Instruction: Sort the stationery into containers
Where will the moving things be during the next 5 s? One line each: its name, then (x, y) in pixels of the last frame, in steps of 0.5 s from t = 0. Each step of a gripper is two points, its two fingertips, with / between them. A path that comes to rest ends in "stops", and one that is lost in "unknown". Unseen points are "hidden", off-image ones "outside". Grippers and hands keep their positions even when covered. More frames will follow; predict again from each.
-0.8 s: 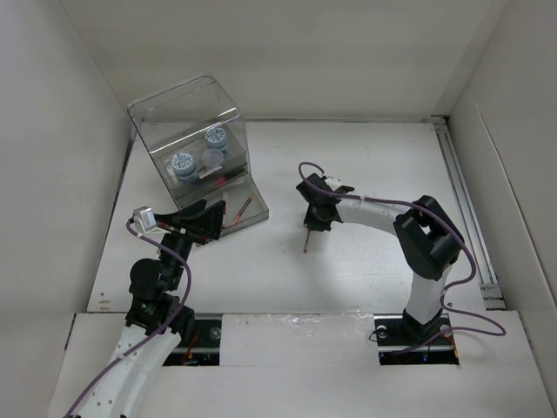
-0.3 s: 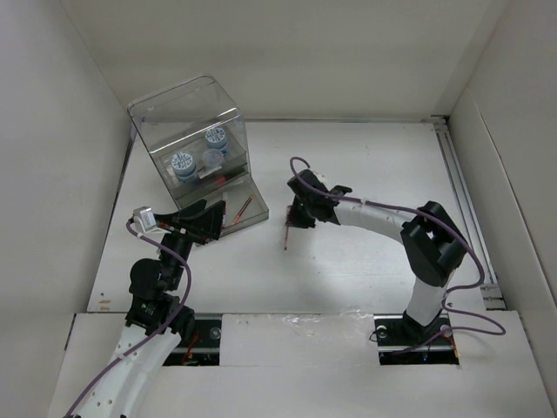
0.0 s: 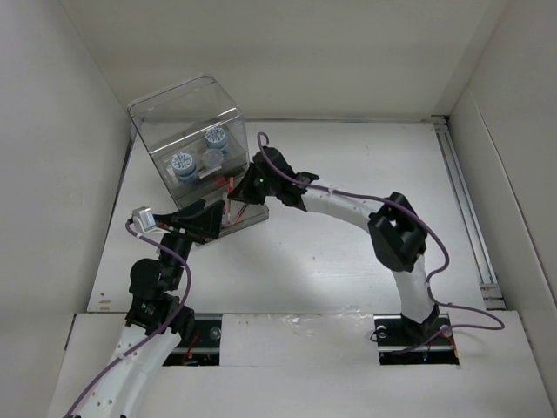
red pen: (229, 199) (232, 203) (236, 207) (238, 210) (236, 207) (230, 199) (225, 195) (222, 192) stops
clear plastic drawer: (226, 210) (225, 209) (224, 209) (224, 208) (222, 204) (217, 198) (213, 193) (210, 189) stops
orange and black pen: (242, 210) (242, 210) (241, 210) (241, 210) (240, 207) (234, 198) (230, 193) (226, 190) stops
right gripper: (228, 195)/(231, 199) (234, 211)/(237, 214) (239, 227)/(243, 230) (242, 237)/(245, 240) (241, 228)/(245, 231) (236, 215)/(240, 218) (228, 213)/(231, 217) (222, 210)/(226, 214) (220, 203)/(225, 208) (222, 207)/(225, 211) (219, 202)/(226, 208)

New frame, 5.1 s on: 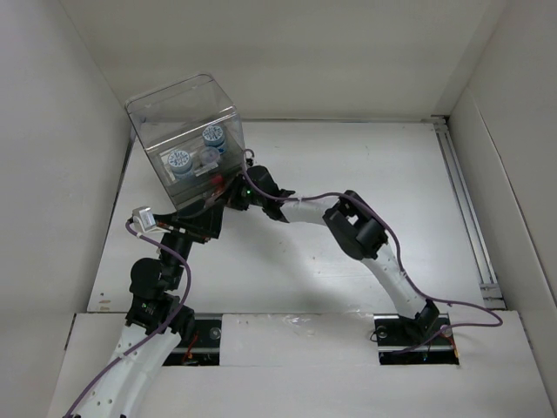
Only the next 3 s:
left gripper: (205, 200)/(224, 200) (205, 200)/(225, 199) (205, 200)/(225, 199) (205, 200)/(225, 199) (203, 200)/(223, 199) (206, 197)/(216, 194) (190, 201)/(197, 196)
right gripper: (218, 199)/(226, 206) (215, 193)/(227, 201) (215, 192)/(227, 201) (213, 191)/(226, 202) (233, 196)/(250, 210) (282, 197)/(303, 213) (312, 201)/(332, 217)

